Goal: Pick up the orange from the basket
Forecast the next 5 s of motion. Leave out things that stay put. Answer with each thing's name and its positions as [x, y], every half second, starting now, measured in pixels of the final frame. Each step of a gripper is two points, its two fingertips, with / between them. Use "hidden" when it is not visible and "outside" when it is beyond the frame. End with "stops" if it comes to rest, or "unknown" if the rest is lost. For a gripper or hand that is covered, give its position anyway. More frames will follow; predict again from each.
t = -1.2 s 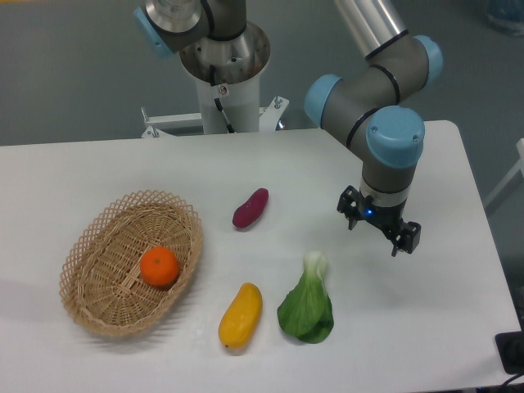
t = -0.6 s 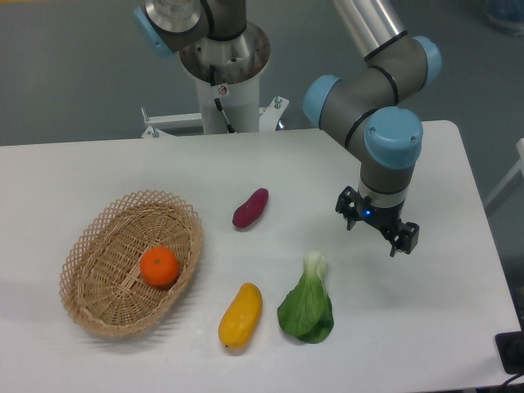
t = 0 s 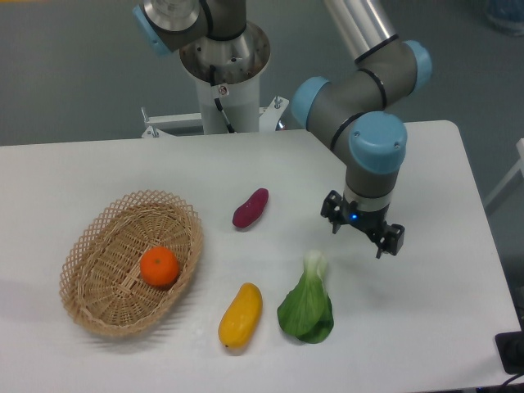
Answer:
orange: [159, 266] [159, 266] [159, 266] [159, 266] [159, 266] [159, 266] [157, 267] [169, 268] [185, 268] [259, 275] [330, 274]
gripper: [380, 253]/[339, 230] [342, 266]/[300, 246] [291, 276]/[247, 261] [212, 263]/[166, 255] [181, 260]/[134, 259] [180, 264]/[135, 263] [179, 268]/[136, 266] [162, 269]/[146, 269] [182, 268]/[165, 266] [275, 279]/[257, 278] [339, 279]/[320, 275]

